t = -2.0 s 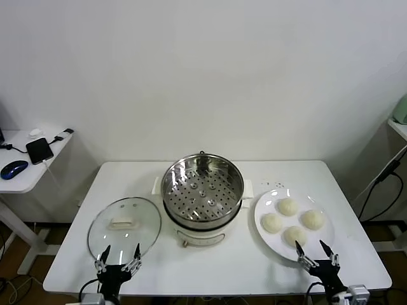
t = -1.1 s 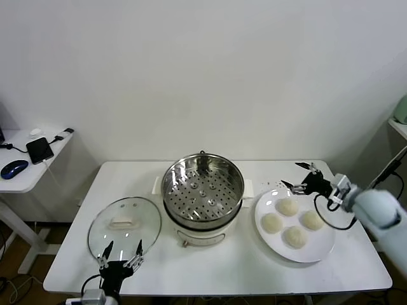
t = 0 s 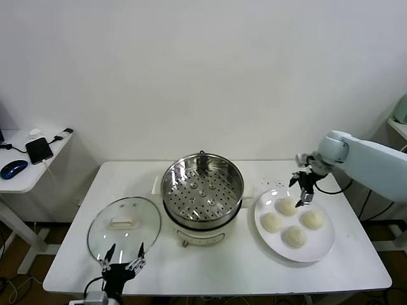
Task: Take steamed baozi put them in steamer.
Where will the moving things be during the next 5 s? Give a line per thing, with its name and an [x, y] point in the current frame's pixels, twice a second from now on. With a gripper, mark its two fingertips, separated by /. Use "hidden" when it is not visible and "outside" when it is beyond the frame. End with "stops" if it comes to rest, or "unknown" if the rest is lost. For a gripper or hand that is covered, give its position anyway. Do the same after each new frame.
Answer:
white baozi: [287, 207] [287, 207] [287, 206] [266, 195] [232, 177] [213, 172] [205, 175] stops
robot's left gripper: [114, 245]/[141, 244] [115, 248]/[142, 246] [115, 248]/[142, 246] [116, 246]/[143, 245] [118, 246]/[146, 245] [120, 246]/[147, 245] stops
robot's right gripper: [292, 191]/[297, 211] [289, 197]/[293, 216] [288, 198]/[291, 214] [261, 154]/[269, 171] [211, 165]/[230, 175] [201, 170]/[219, 175] [195, 172]/[214, 178] [201, 160]/[224, 169] [258, 156]/[281, 171] [282, 187]/[293, 210] [281, 205]/[285, 227]

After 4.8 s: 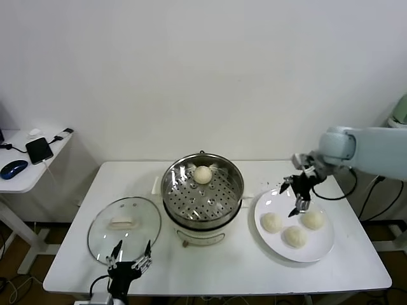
white baozi: [272, 223] [272, 223] [271, 222] [275, 208] [255, 154] [199, 165] [192, 175] [185, 185] [181, 191] stops
robot's left gripper: [121, 242]/[148, 241] [120, 244]/[147, 244] [121, 245]/[148, 244] [122, 245]/[149, 244] [121, 239]/[149, 239] [123, 237]/[150, 237] [123, 236]/[151, 236] [123, 236]/[151, 236] [124, 233]/[151, 233] [123, 234]/[151, 233] [123, 237]/[151, 236]
robot's right gripper: [283, 200]/[289, 223] [276, 210]/[279, 231] [272, 214]/[275, 230] [279, 186]/[283, 202] [236, 144]/[239, 160] [193, 164]/[195, 181] [183, 181]/[184, 197] [185, 176]/[188, 197] [251, 163]/[259, 185] [292, 202]/[301, 225] [296, 219]/[304, 243]

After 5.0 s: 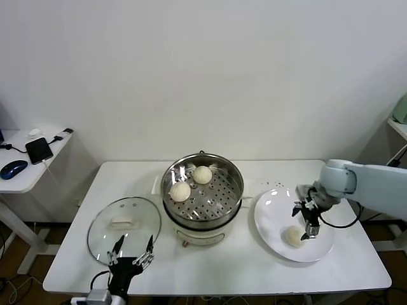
white baozi: [295, 236] [295, 236] [293, 234] [263, 225] [234, 216] [204, 207] [203, 208] [201, 209] stops
robot's right gripper: [296, 219]/[304, 243] [297, 225]/[303, 249] [293, 220]/[299, 239] [266, 165]/[276, 183] [211, 180]/[231, 189] [194, 205]/[214, 210] [191, 206]/[216, 212] [225, 161]/[247, 175] [301, 169]/[313, 190] [315, 202]/[322, 224] [317, 210]/[323, 231]

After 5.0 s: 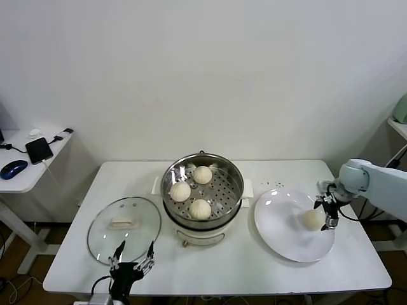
white baozi: [313, 219] [311, 218] [306, 208] [273, 167] [238, 169] [224, 185] [221, 191] stops
robot's left gripper: [124, 242]/[151, 242] [125, 243]/[152, 243] [126, 242]/[153, 243] [125, 239]/[154, 240] [124, 238]/[152, 239] [125, 238]/[153, 239] [125, 238]/[153, 239] [123, 236]/[151, 236] [114, 228]/[142, 226] [108, 217]/[137, 217] [98, 212]/[129, 215]
robot's right gripper: [317, 210]/[323, 231] [313, 211]/[319, 232] [308, 203]/[313, 221] [270, 153]/[274, 171] [228, 162]/[231, 180] [226, 180]/[228, 197] [224, 181]/[226, 202] [223, 150]/[221, 172] [264, 113]/[249, 131] [312, 139]/[291, 149] [321, 197]/[299, 201]

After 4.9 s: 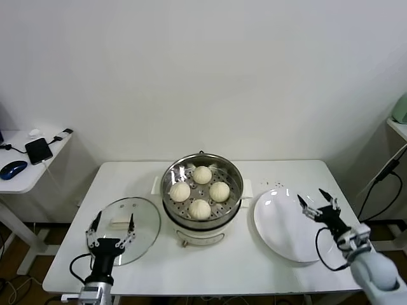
glass lid with white handle: [124, 231] [124, 231] [124, 231] [124, 231] [124, 231] [124, 231] [120, 229] [112, 217] [121, 195] [160, 186] [199, 184]
robot's left gripper: [101, 214]/[132, 215] [92, 214]/[118, 222] [106, 223]/[117, 235] [111, 217]/[118, 229] [113, 210]/[119, 222] [114, 214]/[117, 222] [113, 217]/[114, 218] [102, 206]/[103, 208] [98, 176]/[99, 177] [145, 169]/[146, 171] [183, 166]/[184, 167]
robot's right gripper: [322, 192]/[300, 197] [313, 211]/[290, 213] [305, 219]/[282, 221] [302, 223]/[279, 225] [302, 223]/[279, 224] [300, 222]/[277, 224] [299, 219]/[276, 221] [300, 219]/[277, 220] [303, 219]/[279, 221] [300, 221]/[277, 223] [301, 222]/[277, 224]

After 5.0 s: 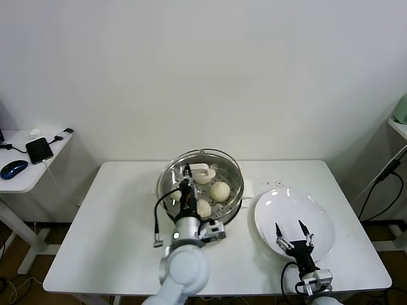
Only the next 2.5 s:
glass lid with white handle: [199, 184] [210, 186] [206, 187] stops
robot's left gripper: [183, 166]/[184, 167] [199, 166]/[199, 168] [196, 168]/[197, 169] [196, 169]/[196, 171] [200, 168]/[203, 179] [174, 154]/[192, 170]

